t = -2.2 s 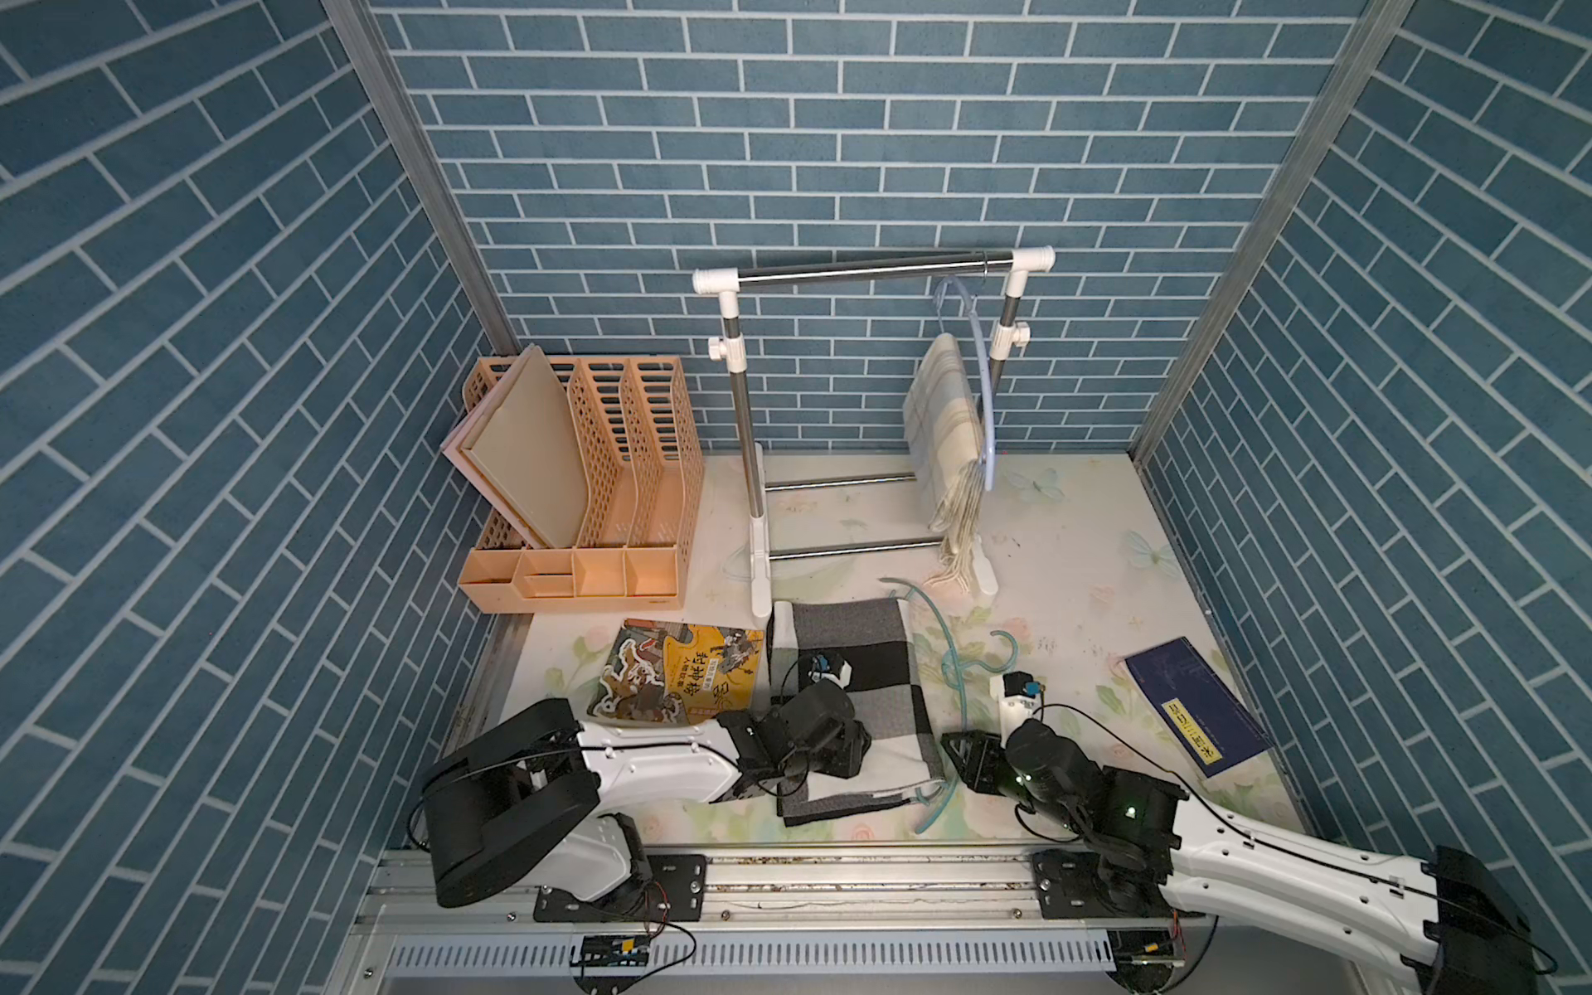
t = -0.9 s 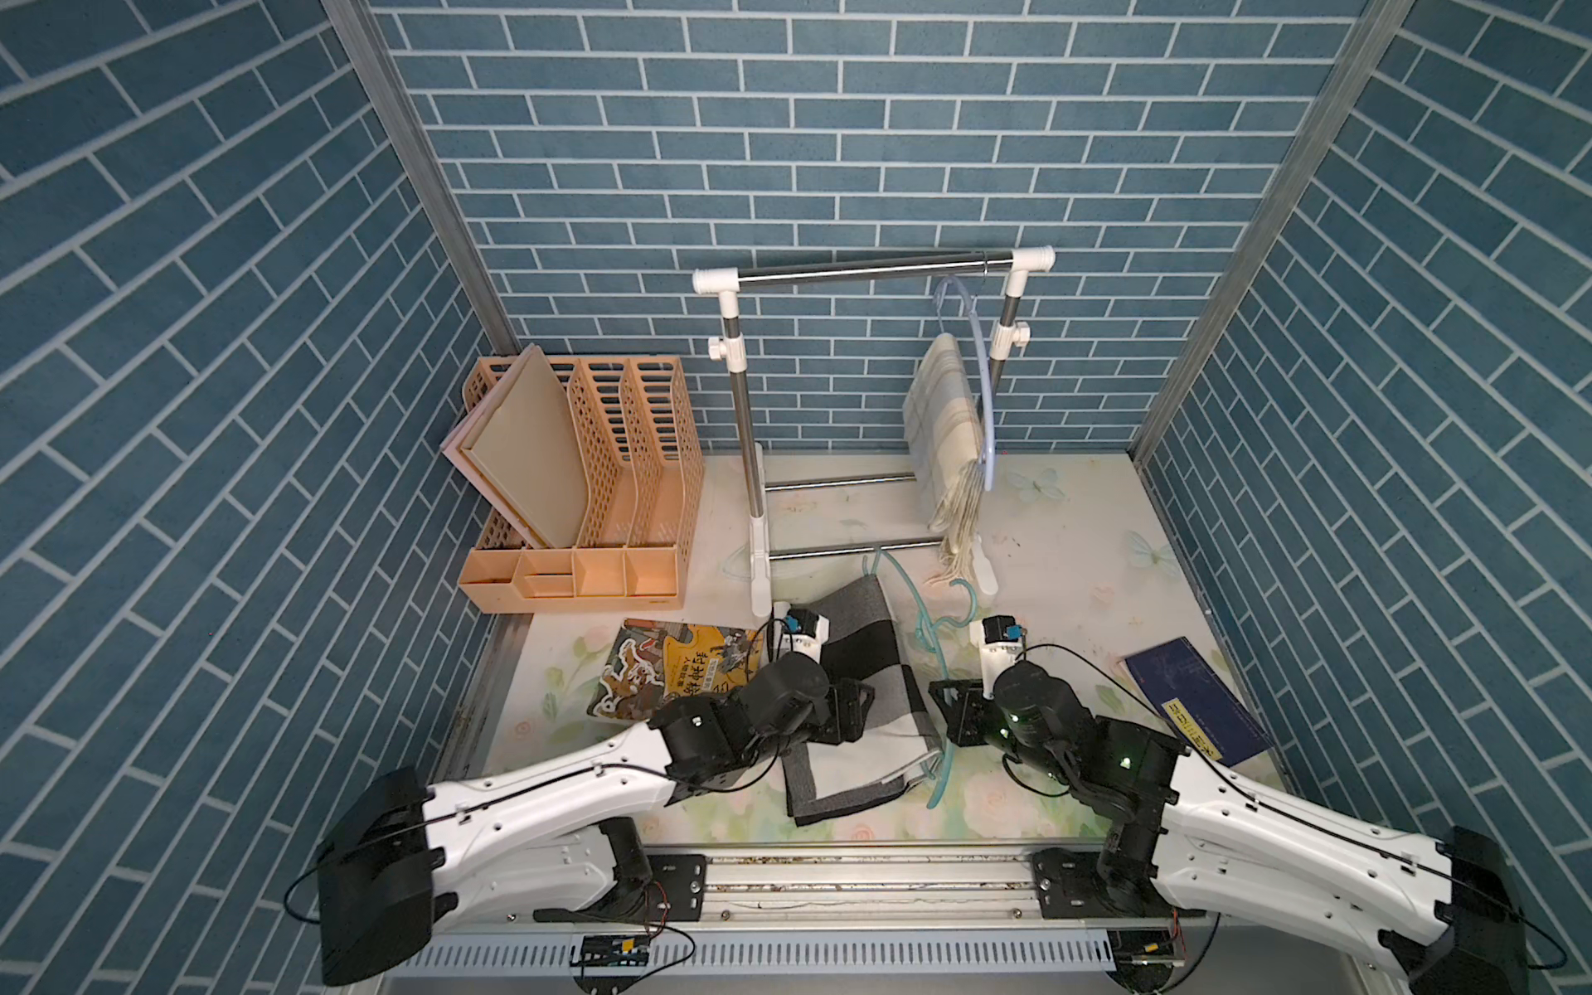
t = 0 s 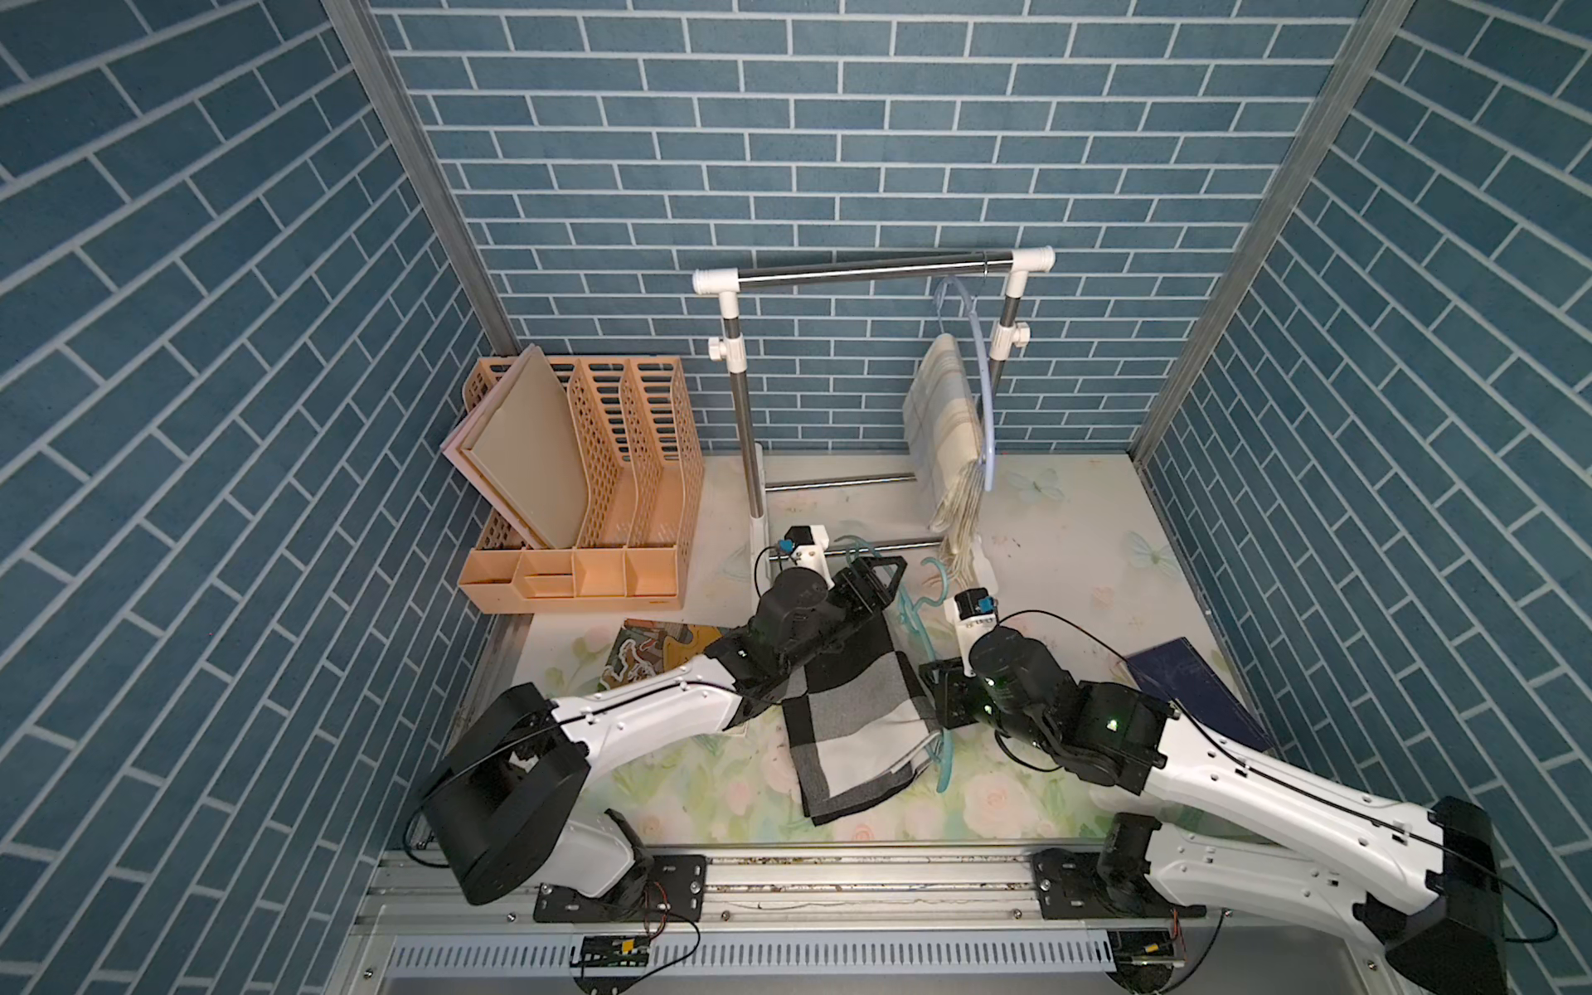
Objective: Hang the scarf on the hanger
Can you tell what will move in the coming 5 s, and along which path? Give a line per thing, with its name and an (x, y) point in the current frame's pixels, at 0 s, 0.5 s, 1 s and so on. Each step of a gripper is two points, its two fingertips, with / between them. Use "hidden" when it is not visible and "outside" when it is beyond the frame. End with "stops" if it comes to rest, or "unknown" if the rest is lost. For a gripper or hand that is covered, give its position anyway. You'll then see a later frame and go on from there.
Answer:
black and grey checkered scarf: (856, 711) (858, 711) (870, 707) (877, 689) (875, 668) (873, 659) (871, 656) (868, 654) (869, 644) (873, 644) (882, 640)
teal plastic hanger: (920, 637) (918, 632) (917, 625) (910, 609) (905, 591) (903, 582) (901, 576) (898, 572) (893, 565) stops
robot's left gripper: (880, 584)/(905, 563) (906, 584)/(913, 577) (907, 579)/(914, 570) (894, 558)/(901, 549) (886, 538)/(893, 528) (880, 530)/(887, 520) (877, 526)/(884, 516) (875, 519)/(882, 509) (873, 514)/(881, 504) (875, 514)/(882, 505) (867, 515)/(887, 491)
robot's right gripper: (921, 669)/(928, 668) (916, 661)/(923, 659) (911, 660)/(934, 652) (916, 670)/(948, 656) (925, 668)/(954, 654) (935, 668)/(960, 655) (944, 660)/(966, 649) (944, 651)/(952, 646) (922, 644)/(939, 634) (927, 635)/(934, 631) (937, 633)/(944, 629)

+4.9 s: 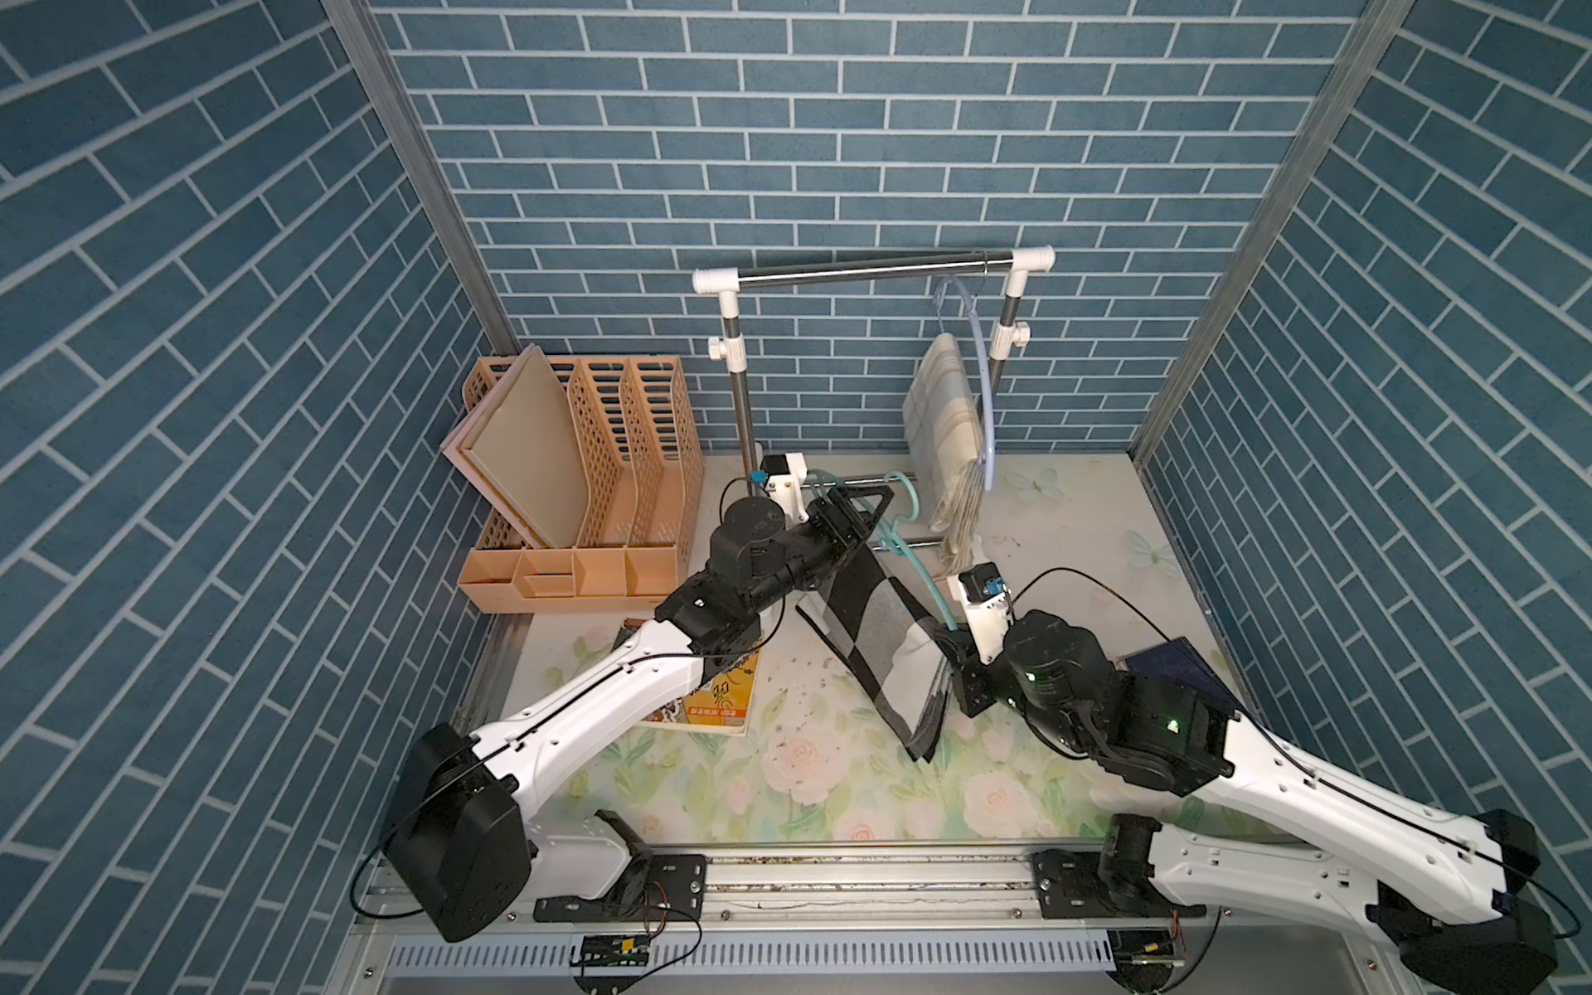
black and grey checkered scarf: (881, 642) (887, 631) (893, 620) (897, 609) (893, 597) (893, 590) (892, 592) (885, 592) (877, 590) stops
teal plastic hanger: (903, 560) (907, 551) (912, 542) (916, 533) (918, 522) stops
robot's left gripper: (873, 514)/(890, 491) (787, 514)/(831, 504) (776, 541)/(817, 539) (789, 594)/(798, 568) (815, 605)/(818, 579) (828, 598)/(829, 574) (835, 575)/(834, 560) (822, 575)/(822, 574) (803, 579)/(803, 578) (781, 567)/(781, 565) (768, 555)/(768, 554)
robot's right gripper: (935, 632)/(943, 628) (946, 627)/(953, 623) (959, 623)/(966, 618) (962, 622)/(969, 617) (964, 612)/(972, 608) (966, 605)/(973, 601) (963, 607)/(970, 603) (964, 606)/(971, 602) (966, 608)/(973, 604) (972, 607)/(979, 603) (979, 608)/(986, 604)

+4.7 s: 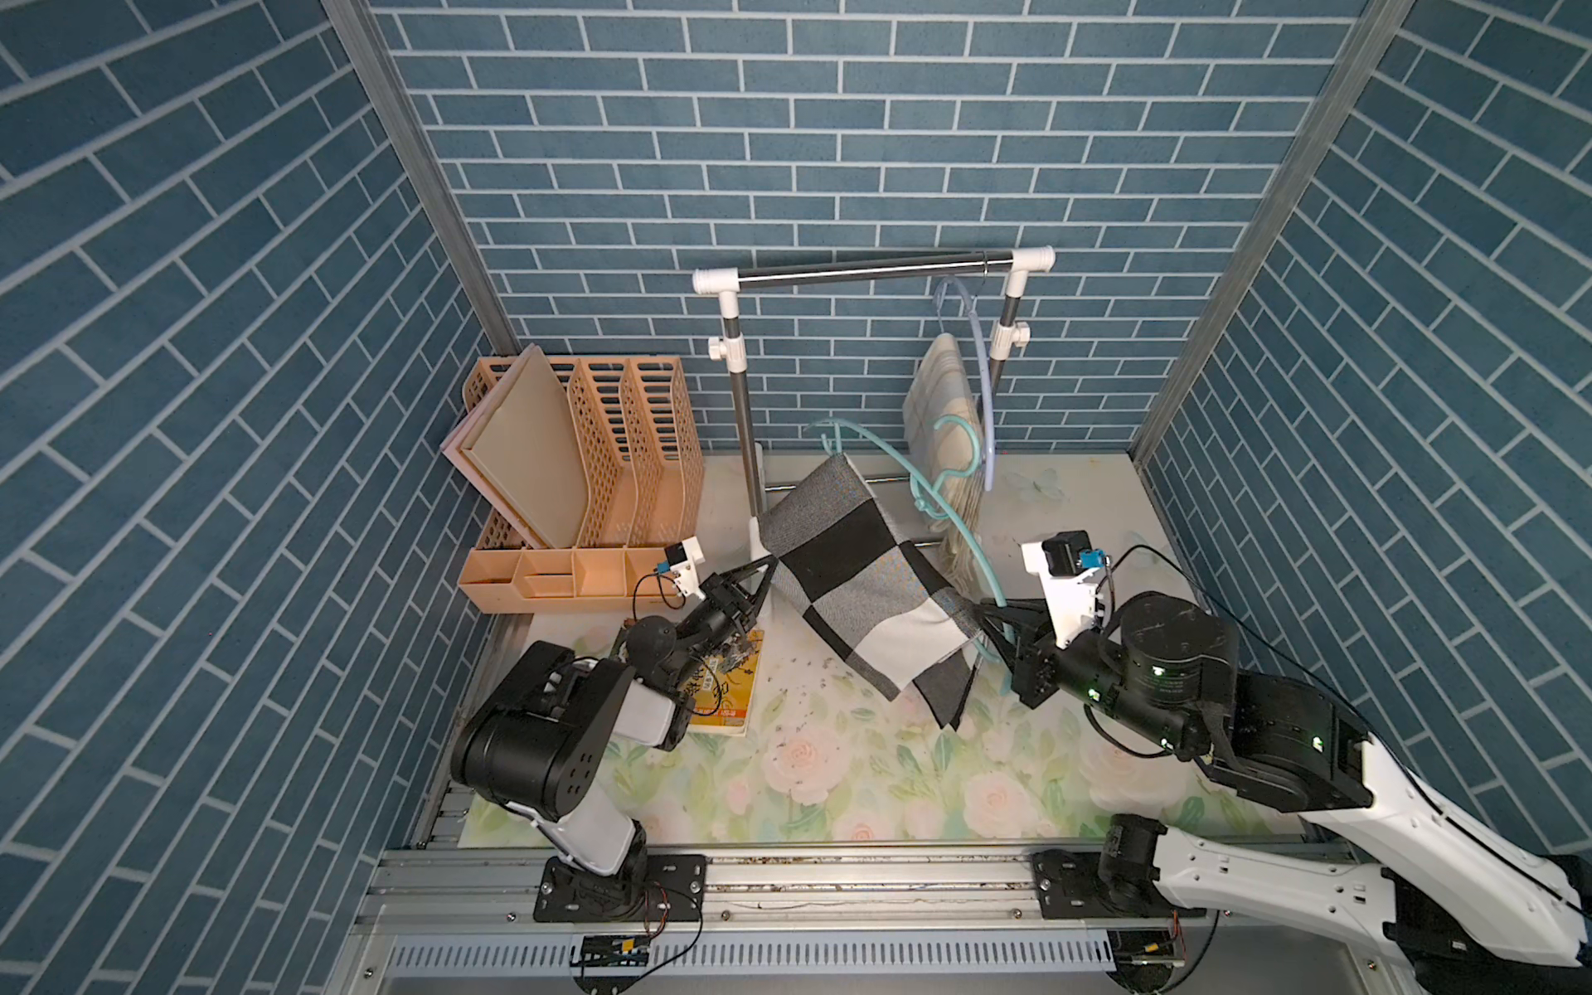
black and grey checkered scarf: (873, 582) (873, 580) (878, 587) (879, 562) (880, 537) (876, 475) (873, 430) stops
teal plastic hanger: (925, 515) (928, 512) (928, 512) (920, 483) (912, 454) (908, 386) (905, 351) (895, 354) (887, 362) (880, 374) (875, 376)
robot's left gripper: (775, 561)/(775, 560) (770, 558)/(770, 557) (798, 585)/(798, 584) (810, 584)/(818, 570) (733, 536)/(773, 518) (658, 552)/(715, 529) (658, 569)/(715, 547) (660, 578)/(717, 556) (654, 579)/(713, 557) (602, 596)/(664, 564) (613, 609)/(680, 598)
robot's right gripper: (975, 607)/(982, 603) (981, 608)/(988, 604) (981, 603)/(988, 599) (979, 597)/(986, 593) (955, 554)/(963, 551) (918, 457)/(927, 456) (903, 400)/(912, 400) (881, 415)/(888, 415) (887, 440)/(950, 439) (1048, 587)/(1106, 595) (1035, 596)/(1107, 599)

